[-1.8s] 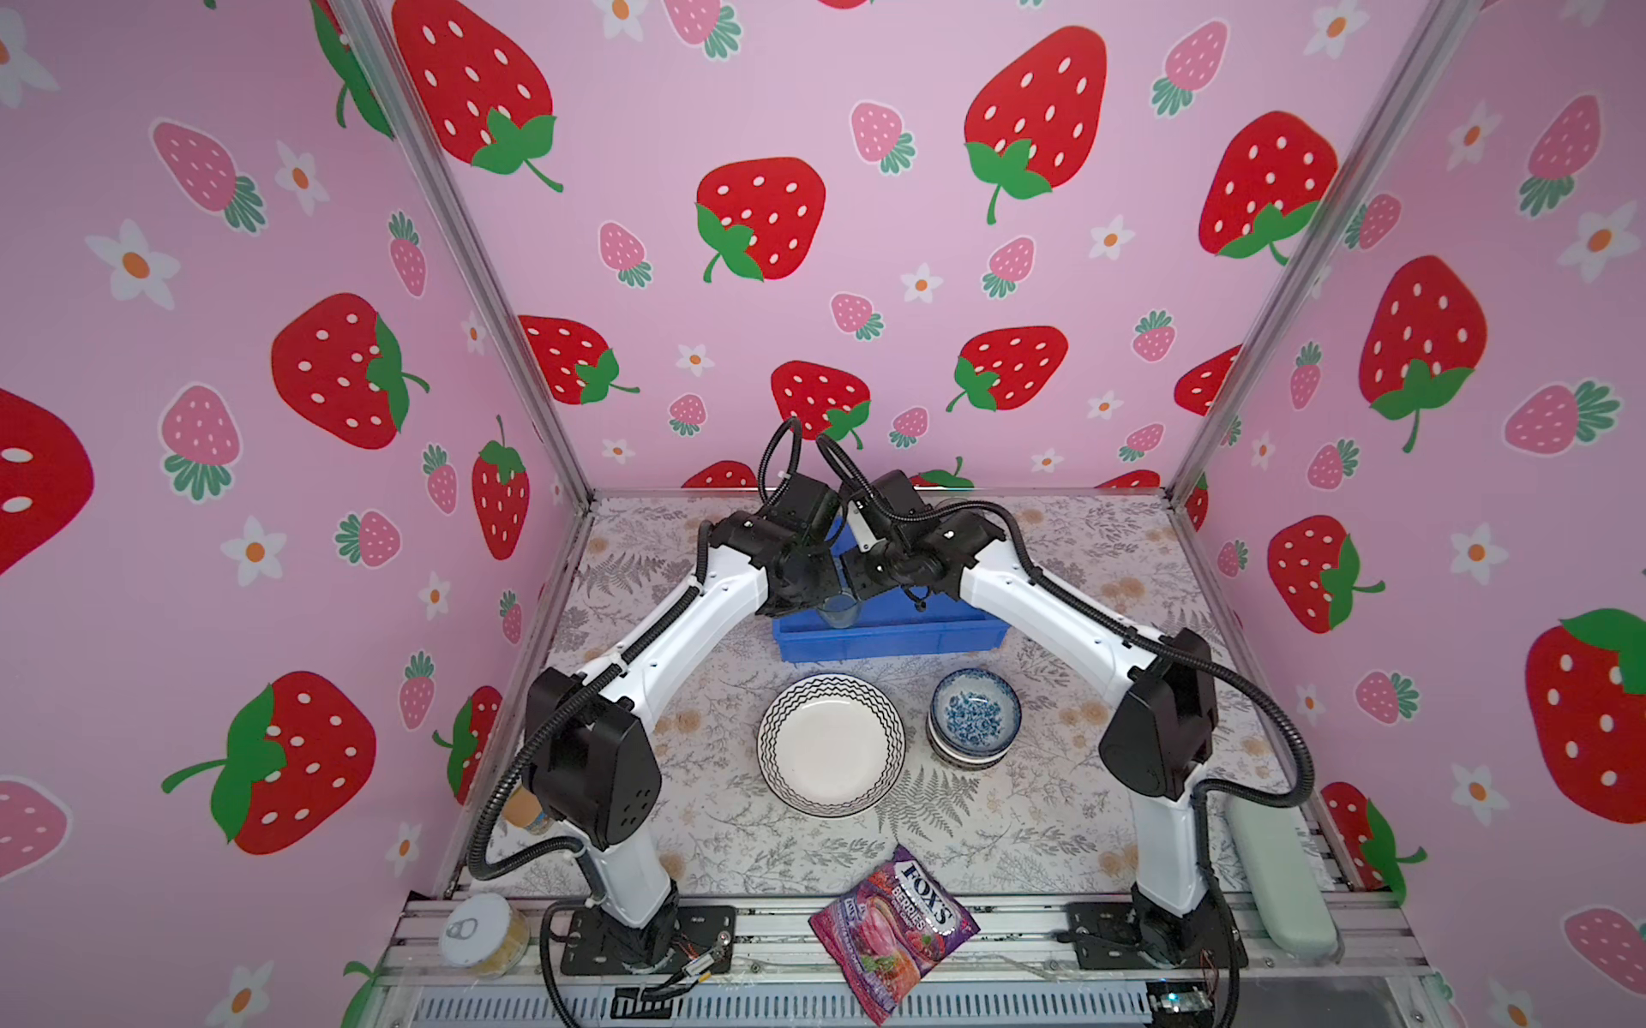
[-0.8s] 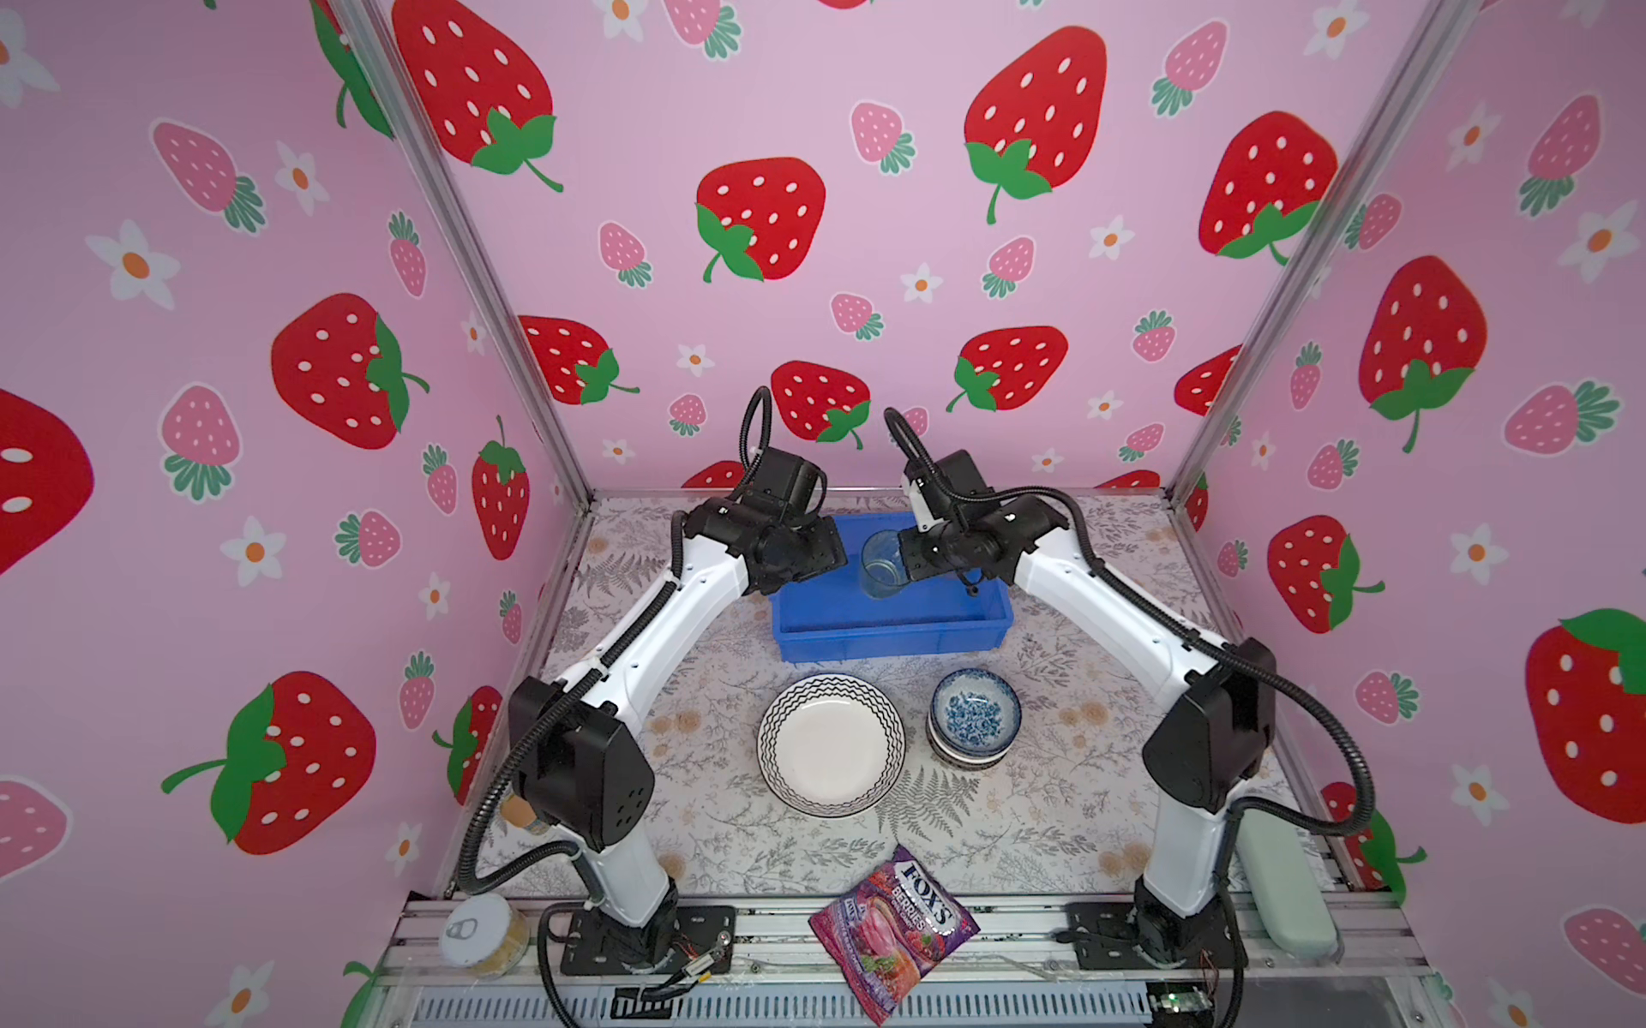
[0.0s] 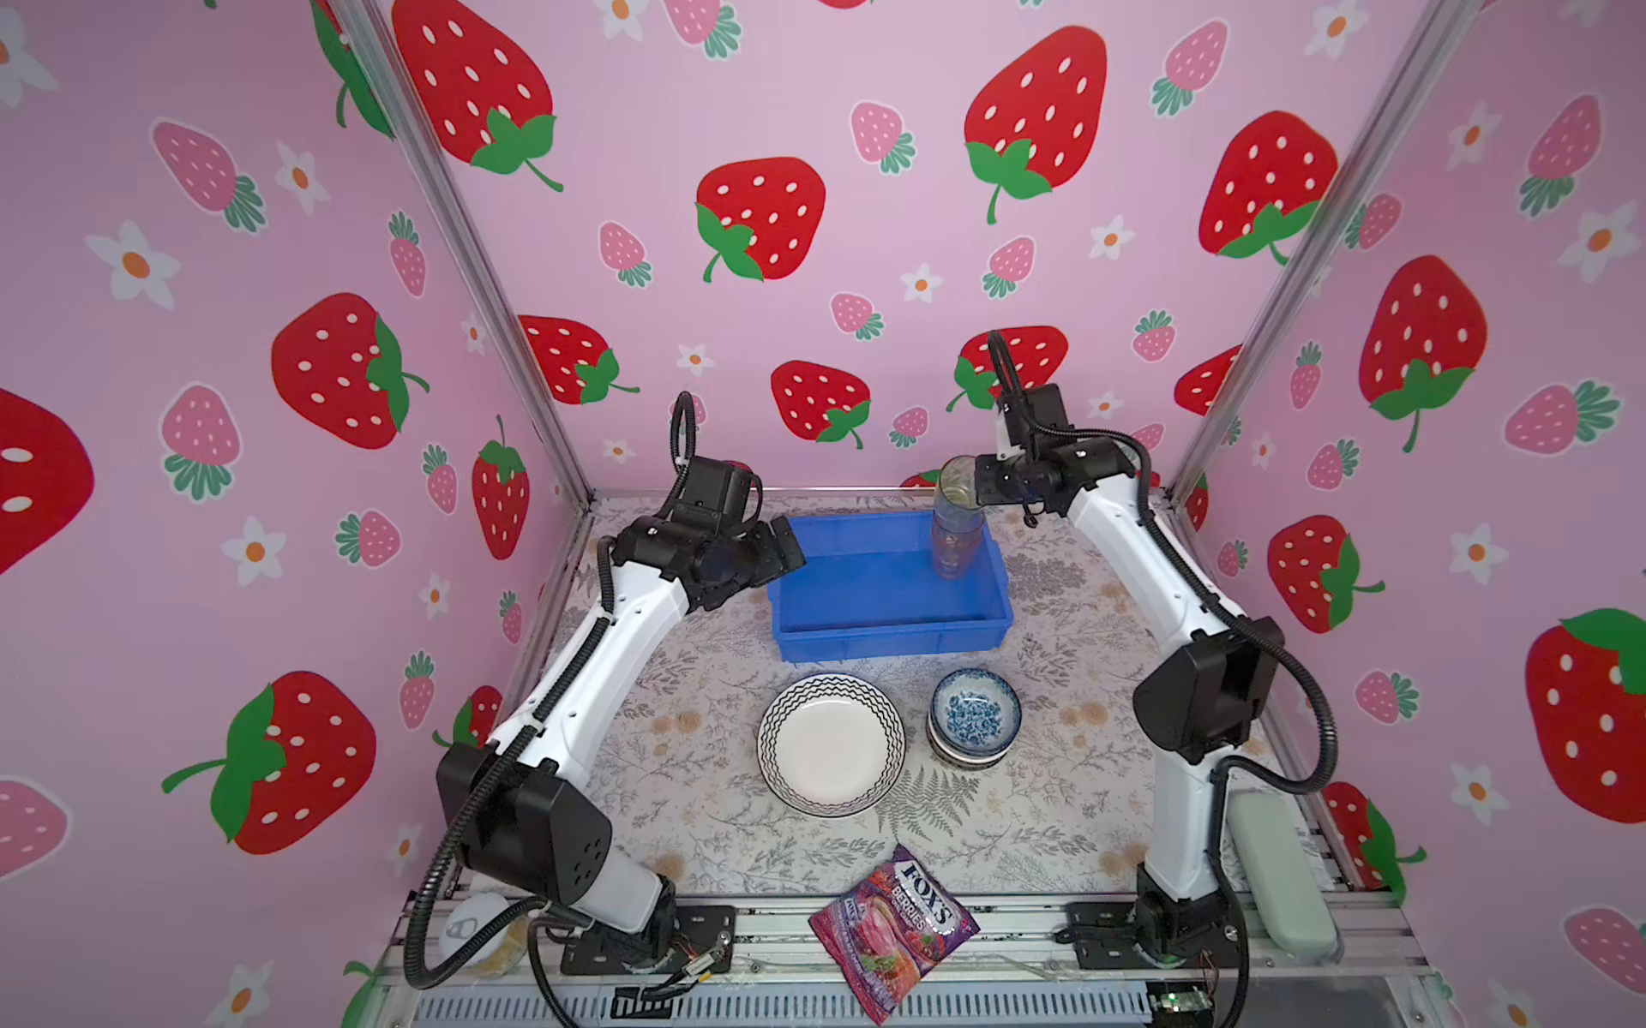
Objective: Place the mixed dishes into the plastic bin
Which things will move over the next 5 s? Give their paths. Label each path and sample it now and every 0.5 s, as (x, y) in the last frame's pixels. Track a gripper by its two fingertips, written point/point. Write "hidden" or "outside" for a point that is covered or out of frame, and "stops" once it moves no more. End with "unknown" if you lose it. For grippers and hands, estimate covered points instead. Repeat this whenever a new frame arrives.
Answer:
robot's left gripper: (740, 579)/(796, 549) (732, 602)/(789, 572) (731, 612)/(788, 582) (732, 613)/(789, 582) (732, 613)/(789, 582) (735, 617)/(792, 585) (773, 639)/(832, 616) (817, 659)/(876, 644) (819, 669)/(883, 663) stops
robot's right gripper: (990, 478)/(993, 478) (989, 481)/(991, 481) (990, 491)/(992, 491) (988, 496)/(990, 496) (979, 495)/(996, 495) (965, 499)/(1014, 498) (1023, 541)/(1081, 545) (1042, 641)/(1092, 644) (1038, 674)/(1076, 676) (1023, 678)/(1053, 677) (1003, 687)/(1023, 685)

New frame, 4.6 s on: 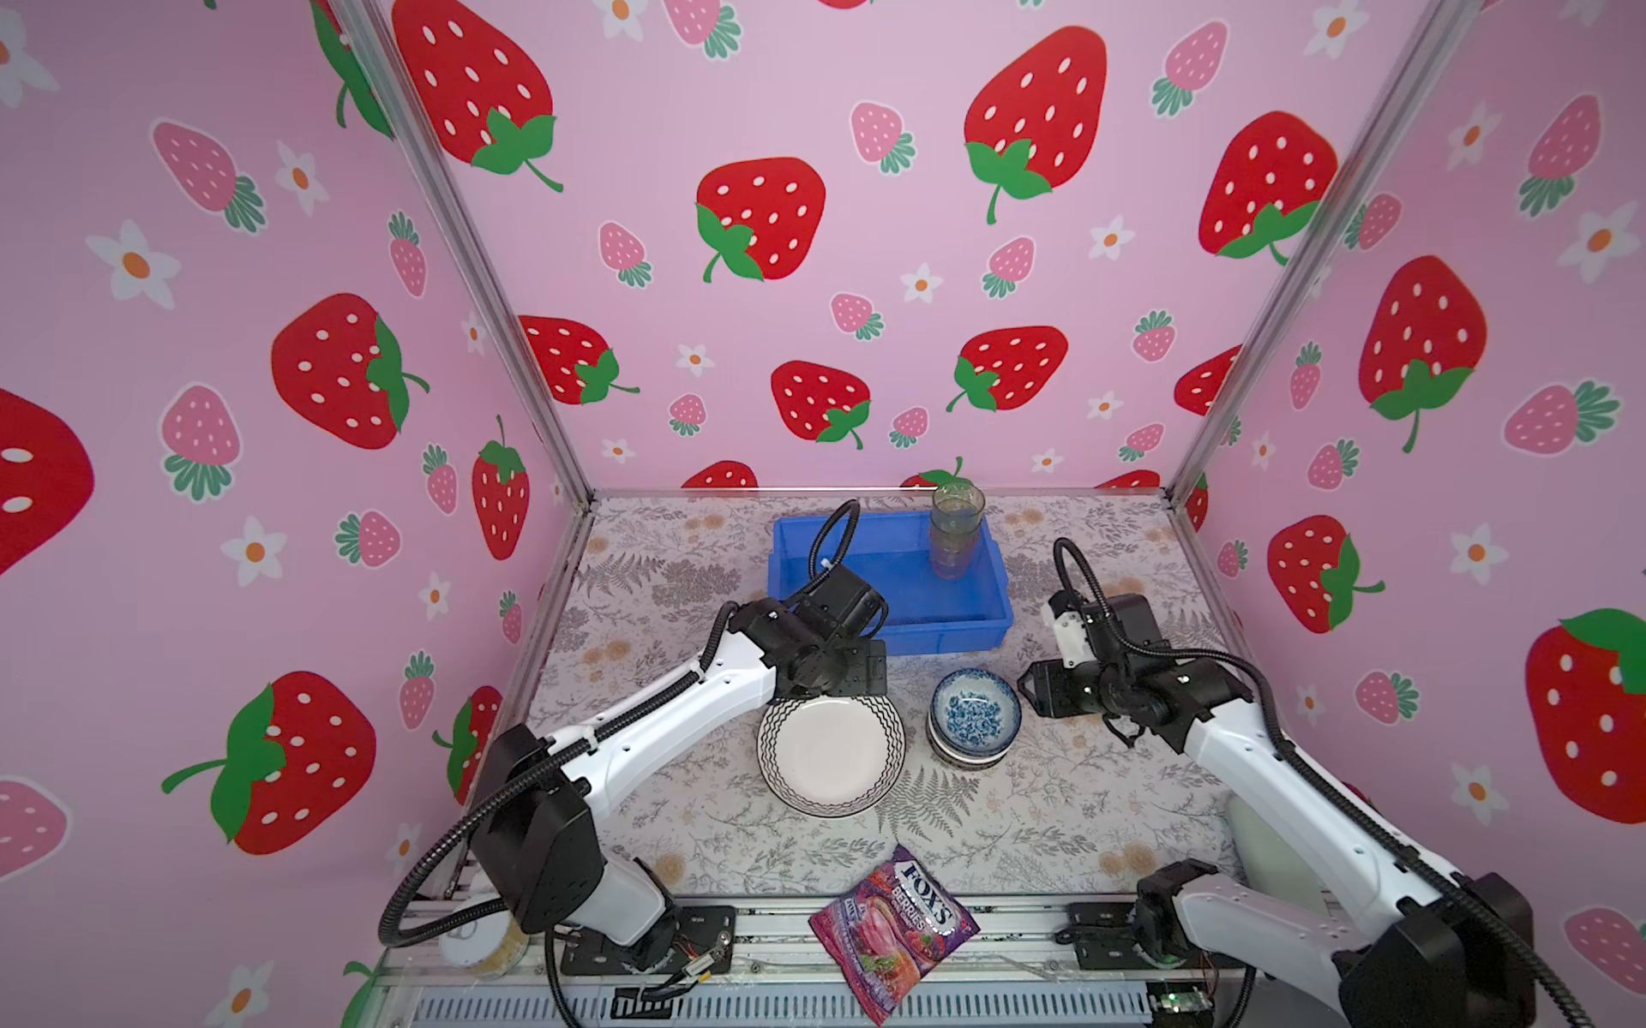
blue floral bowl: (975, 712) (975, 712) (975, 712) (975, 712) (971, 710) (969, 703) (967, 688) (964, 680) stops
robot's left gripper: (815, 673)/(879, 669) (815, 675)/(879, 665) (818, 674)/(881, 662) (817, 682)/(878, 668) (817, 685)/(878, 671) (820, 687)/(881, 672) (839, 687)/(898, 670) (878, 685)/(934, 670) (903, 674)/(937, 667) (915, 671)/(936, 667) (921, 670)/(925, 669)
robot's right gripper: (1015, 681)/(1044, 679) (1001, 687)/(1019, 685) (996, 688)/(1009, 687) (997, 689)/(1006, 689) (1000, 691)/(1002, 691) (1000, 685)/(1002, 685) (998, 672)/(1000, 672) (993, 661)/(995, 661) stops

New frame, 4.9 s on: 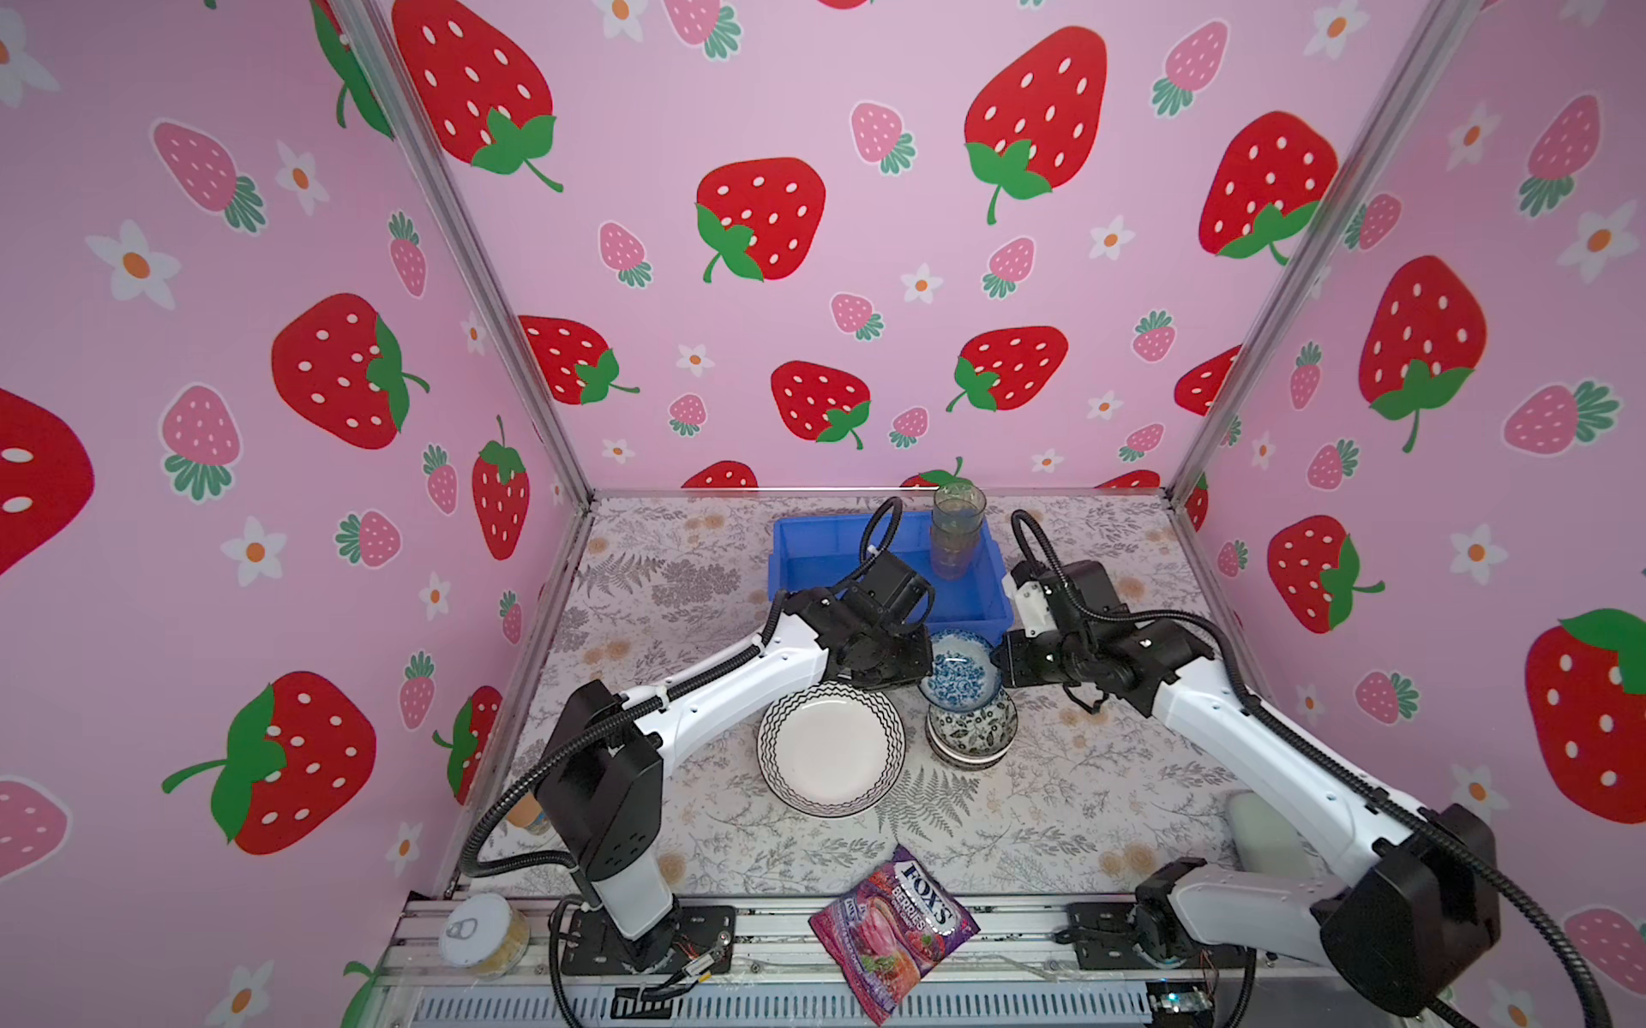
blue floral bowl: (959, 673) (951, 673) (942, 643) (933, 596) (932, 582) (938, 587) (945, 590) stops
robot's left gripper: (922, 668)/(927, 667) (917, 672)/(921, 672) (901, 654)/(905, 654) (893, 589)/(896, 588) (902, 572)/(905, 571) (905, 588)/(907, 587) (916, 588)/(919, 587) (922, 589)/(924, 588) (923, 594)/(933, 591) (912, 592)/(952, 577) (906, 558)/(960, 540)
robot's right gripper: (988, 655)/(989, 655) (972, 632)/(989, 631) (1008, 604)/(1053, 606) (1035, 630)/(1090, 636) (1049, 640)/(1105, 648) (1050, 641)/(1107, 650) (1049, 641)/(1106, 651) (1048, 645)/(1104, 654) (1047, 647)/(1103, 656) (1046, 650)/(1095, 658) (1000, 679)/(1044, 681)

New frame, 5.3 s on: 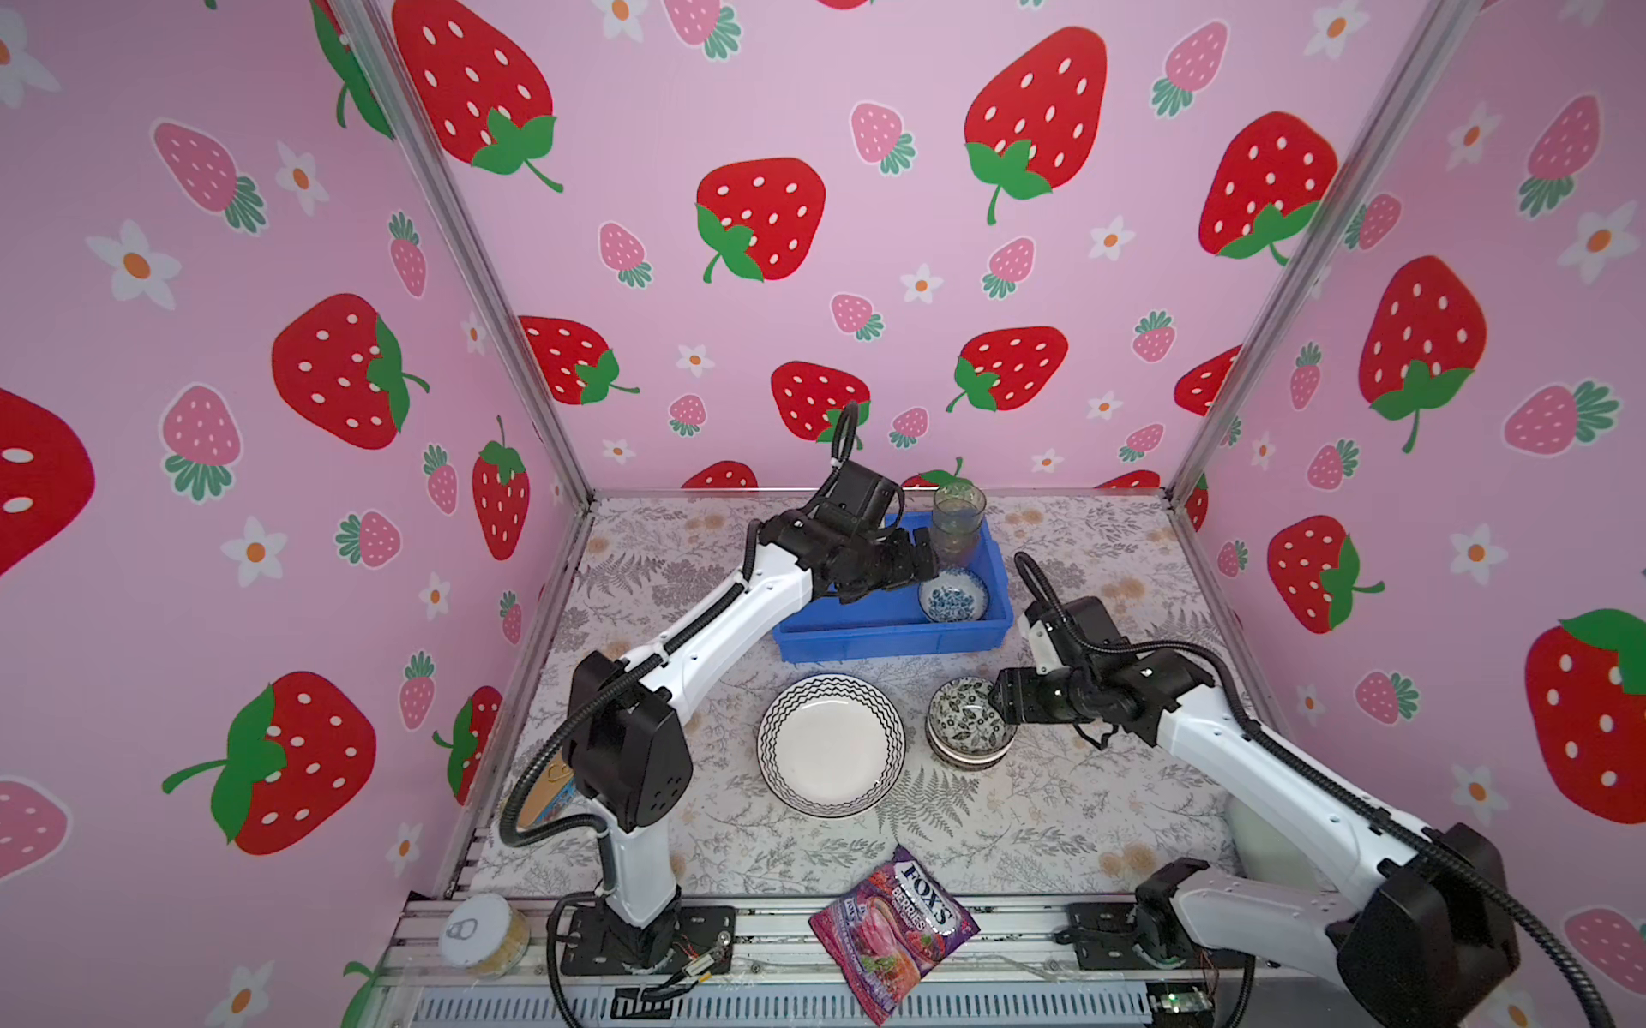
dark leaf-patterned bowl: (972, 720) (972, 720) (973, 714) (974, 709) (974, 705) (971, 711) (970, 714) (970, 714) (964, 712) (963, 702) (957, 682)
robot's left gripper: (881, 577)/(938, 559) (854, 604)/(910, 584) (852, 614)/(907, 593) (853, 613)/(907, 593) (850, 618)/(905, 598) (858, 621)/(912, 602) (859, 621)/(914, 603) (858, 622)/(913, 603) (855, 621)/(910, 602) (857, 647)/(914, 631) (877, 674)/(932, 662)
robot's right gripper: (986, 694)/(1025, 696) (993, 696)/(1008, 697) (996, 703)/(1005, 704) (1002, 706)/(1007, 707) (1004, 698)/(1008, 699) (997, 702)/(1004, 703) (989, 696)/(1006, 697) (992, 695)/(1002, 696) (997, 697)/(999, 698) (998, 691)/(1000, 691) (987, 664)/(988, 664)

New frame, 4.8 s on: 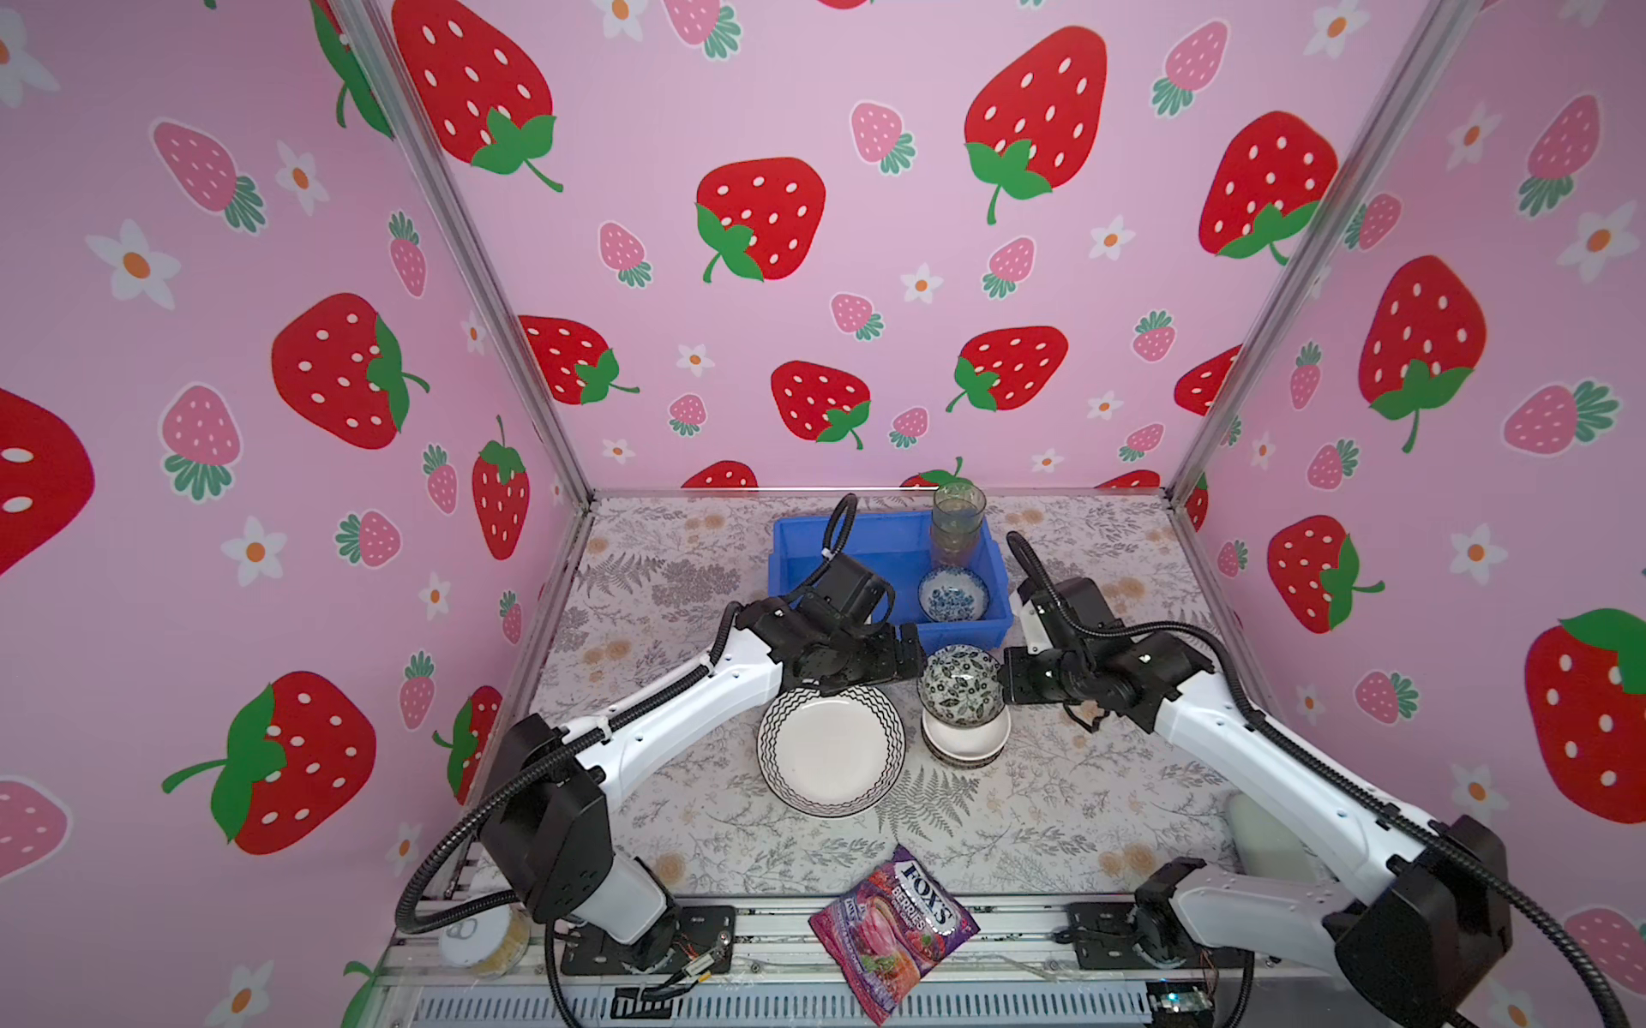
dark leaf-patterned bowl: (962, 686) (949, 676) (947, 675) (944, 674) (946, 651) (953, 602) (952, 577) (949, 573) (949, 581) stops
robot's left gripper: (869, 671)/(927, 657) (880, 676)/(925, 666) (898, 668)/(921, 664) (906, 671)/(911, 670) (912, 651)/(916, 650) (921, 604)/(924, 603) (920, 572)/(924, 572) (917, 572)/(920, 571) (919, 578)/(922, 578) (928, 573)/(932, 572) (926, 586)/(930, 586)
robot's right gripper: (994, 673)/(995, 674) (978, 662)/(979, 662) (972, 658)/(973, 658) (970, 655)/(971, 655) (966, 643)/(1018, 645) (1033, 641)/(1093, 653) (1050, 645)/(1111, 659) (1045, 642)/(1104, 655) stops

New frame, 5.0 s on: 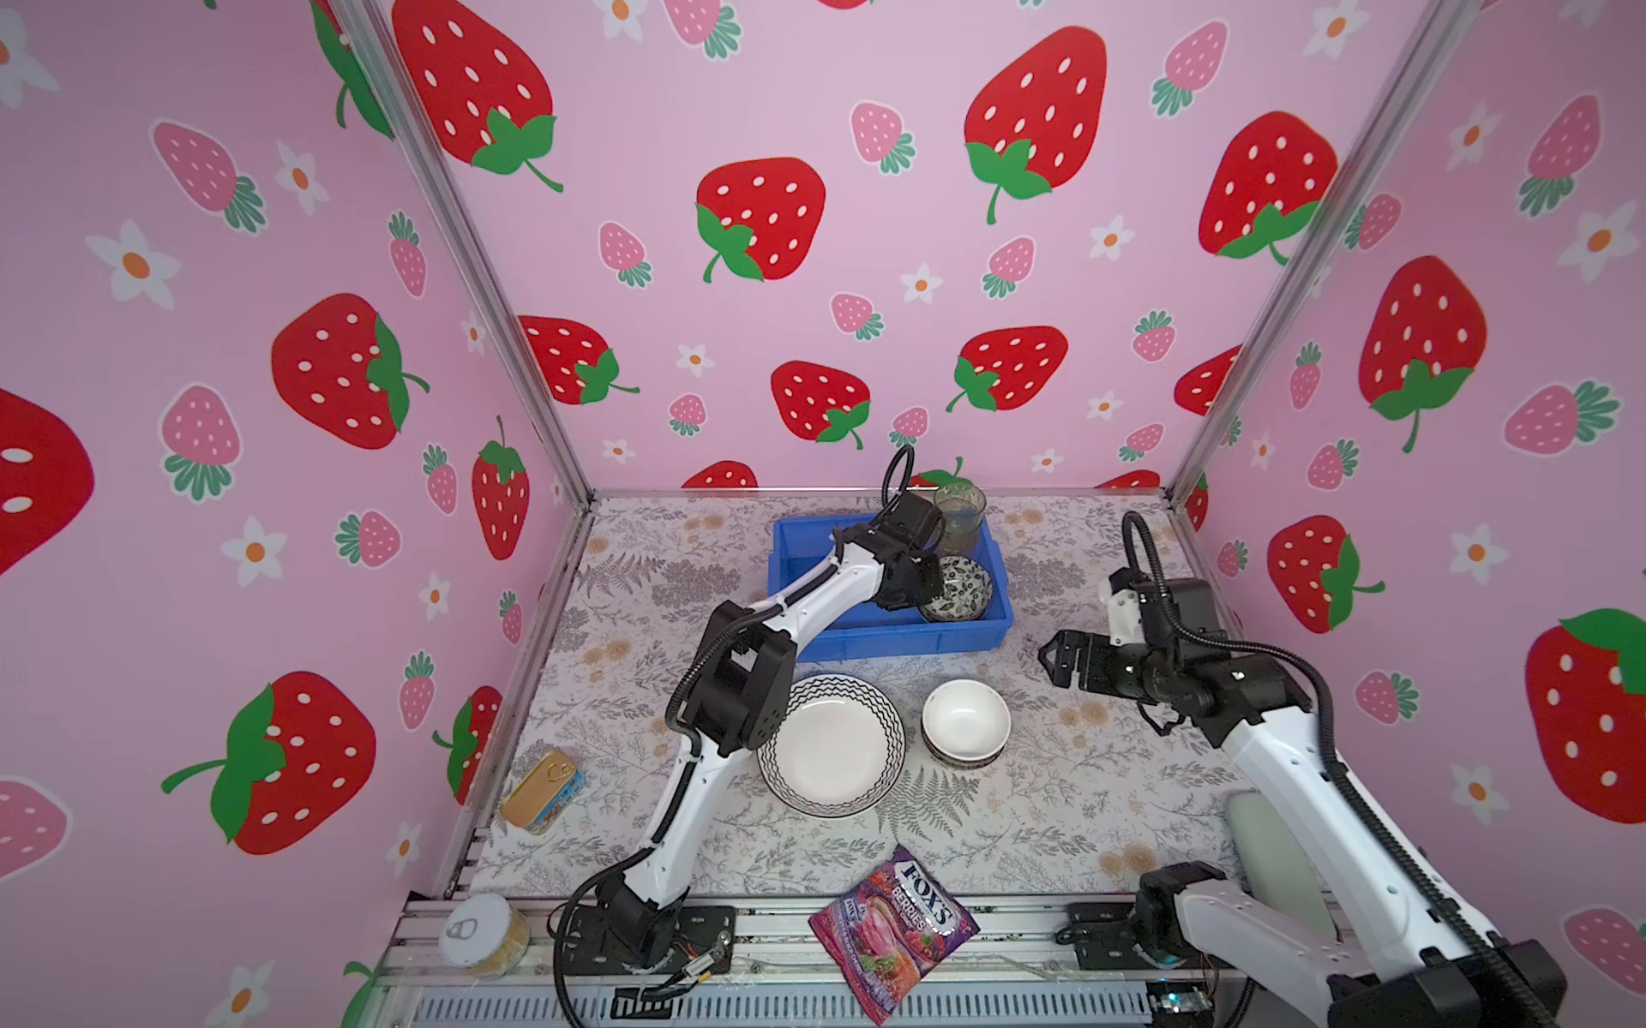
plain white bowl: (964, 722) (964, 722) (964, 722) (964, 722) (964, 722) (964, 721) (961, 712) (957, 696) (945, 675) stops
robot's left gripper: (926, 586)/(930, 586) (923, 584)/(942, 580) (918, 579)/(959, 569) (910, 565)/(956, 554) (862, 580)/(913, 567) (841, 591)/(892, 578) (841, 591)/(891, 578) (849, 628)/(899, 617) (876, 664)/(926, 655) (888, 667)/(914, 662) (906, 664)/(911, 663)
robot's right gripper: (1040, 650)/(1098, 663) (1040, 650)/(1097, 664) (1040, 655)/(1091, 666) (1014, 681)/(1055, 688) (991, 700)/(1020, 703) (983, 703)/(995, 704) (987, 701)/(990, 701) (984, 687)/(988, 687) (971, 662)/(974, 662) stops

